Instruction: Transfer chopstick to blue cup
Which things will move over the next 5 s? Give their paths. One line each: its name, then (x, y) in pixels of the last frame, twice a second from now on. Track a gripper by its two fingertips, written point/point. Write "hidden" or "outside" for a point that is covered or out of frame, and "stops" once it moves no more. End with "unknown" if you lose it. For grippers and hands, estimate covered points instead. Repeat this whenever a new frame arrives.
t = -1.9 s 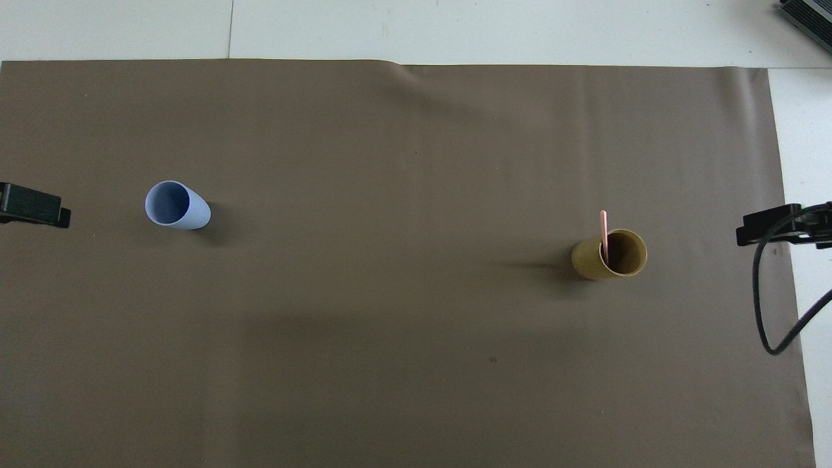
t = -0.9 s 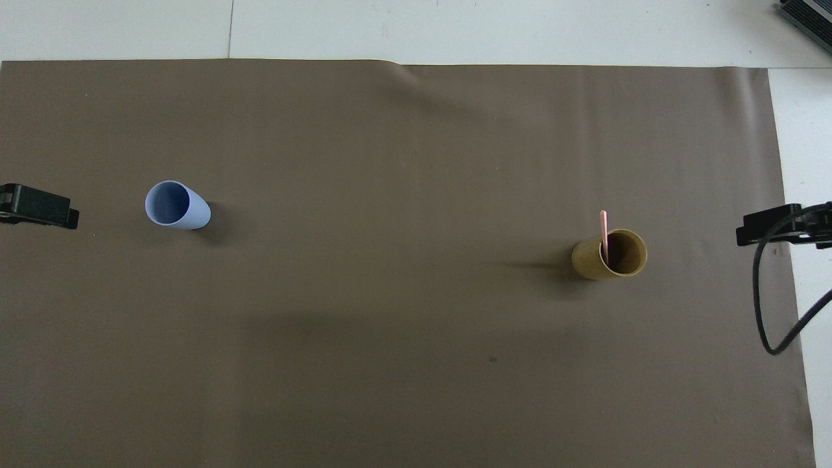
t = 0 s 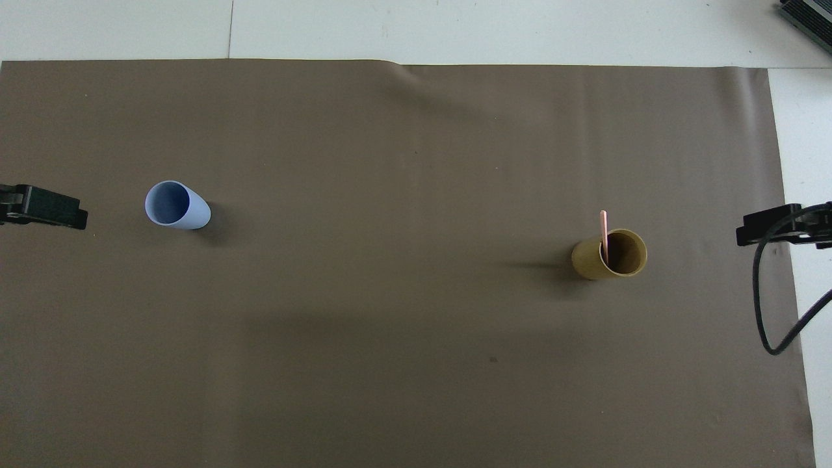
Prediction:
blue cup: (177, 205) (177, 205) (177, 205) (177, 205) (177, 205) (177, 205) (177, 205) (177, 205) (177, 205) (181, 205) (251, 215)
robot's left gripper: (76, 219)/outside (76, 219)/outside (76, 219)/outside (77, 211)/(1, 208) (104, 209)/(35, 206) (130, 207)/(69, 205) (152, 199)/(98, 197) (165, 204)/(125, 204) (172, 211)/(142, 212) (155, 207)/(153, 207) (233, 211)/(230, 211)
robot's right gripper: (817, 239)/(743, 236) (817, 239)/(743, 236) (817, 239)/(743, 236) (810, 246)/(738, 243) (771, 220)/(711, 241) (716, 200)/(666, 228) (654, 189)/(609, 219) (634, 197)/(592, 226) (625, 200)/(585, 230) (605, 210)/(591, 221) (602, 213)/(599, 216)

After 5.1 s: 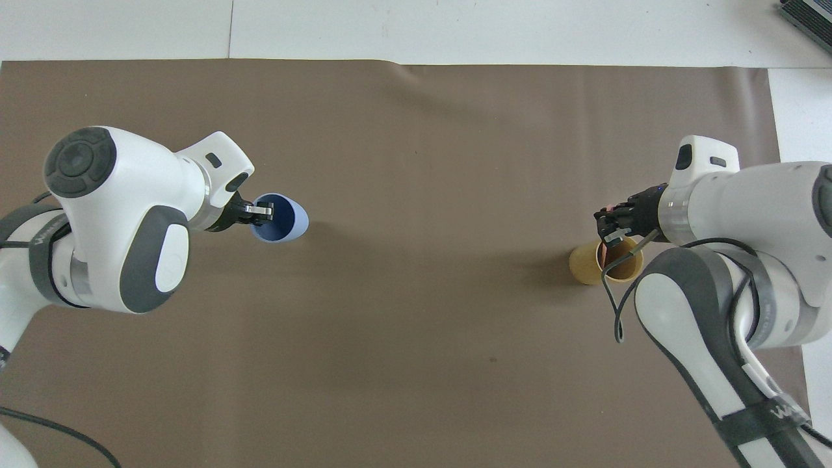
blue cup: (278, 218) (364, 249) (409, 268) stops
pink chopstick: (605, 241) (623, 239) (656, 237) (662, 234) (622, 241) (549, 233) (458, 223) (413, 223) (418, 231) (414, 242) (415, 243)
robot's left gripper: (261, 218)/(259, 218) (350, 253)/(347, 253) (389, 266)/(387, 266) (393, 271)/(391, 271) (406, 257)/(367, 259) (319, 235)/(262, 238) (254, 213)/(190, 212) (86, 201)/(8, 198) (39, 219)/outside (43, 230)/outside (35, 230)/outside
robot's right gripper: (603, 213)/(599, 216) (622, 208)/(618, 211) (664, 205)/(660, 209) (673, 197)/(668, 200) (629, 203)/(624, 206) (556, 198)/(550, 200) (468, 188)/(463, 189) (416, 188)/(411, 189) (418, 203)/(413, 204) (432, 217)/(393, 227) (496, 195)/(437, 202)

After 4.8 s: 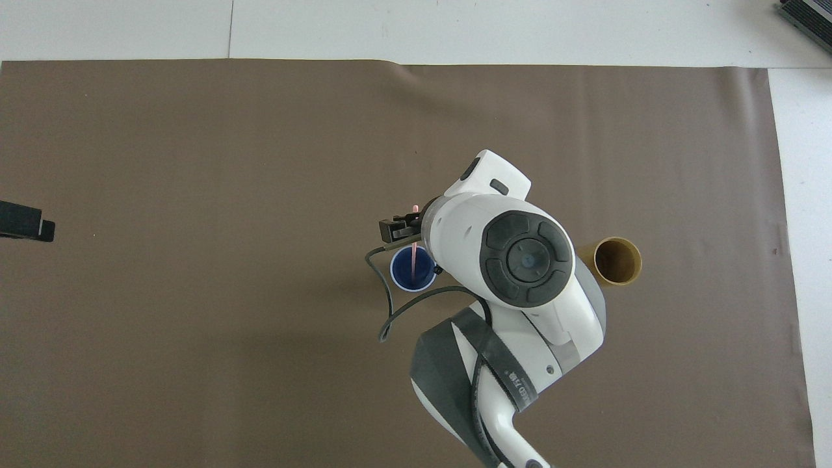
robot's right gripper: (457, 208)/(401, 220) (559, 188)/(497, 188) (661, 214)/(594, 206) (767, 241)/(697, 232) (827, 250)/(754, 239) (830, 248)/(756, 242) (829, 242)/(755, 238) stops

